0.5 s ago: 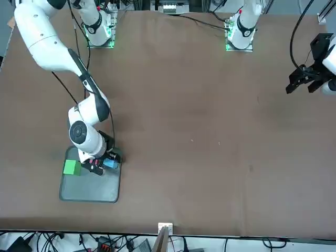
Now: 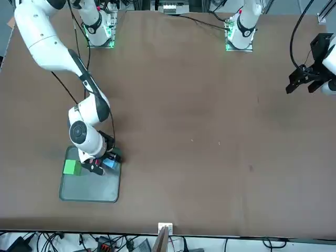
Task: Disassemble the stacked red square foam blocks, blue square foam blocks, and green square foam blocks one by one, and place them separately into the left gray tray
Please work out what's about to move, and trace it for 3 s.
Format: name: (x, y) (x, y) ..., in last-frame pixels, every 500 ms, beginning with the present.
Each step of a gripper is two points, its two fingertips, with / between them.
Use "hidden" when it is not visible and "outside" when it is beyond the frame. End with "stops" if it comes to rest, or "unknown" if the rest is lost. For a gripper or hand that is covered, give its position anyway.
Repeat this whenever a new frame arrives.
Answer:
left gripper: (120, 161)/(105, 162) (113, 153)/(100, 152) (106, 145)/(94, 143) (90, 128)/(79, 126) (74, 110)/(64, 109) (52, 94)/(42, 92) (53, 86)/(33, 88)

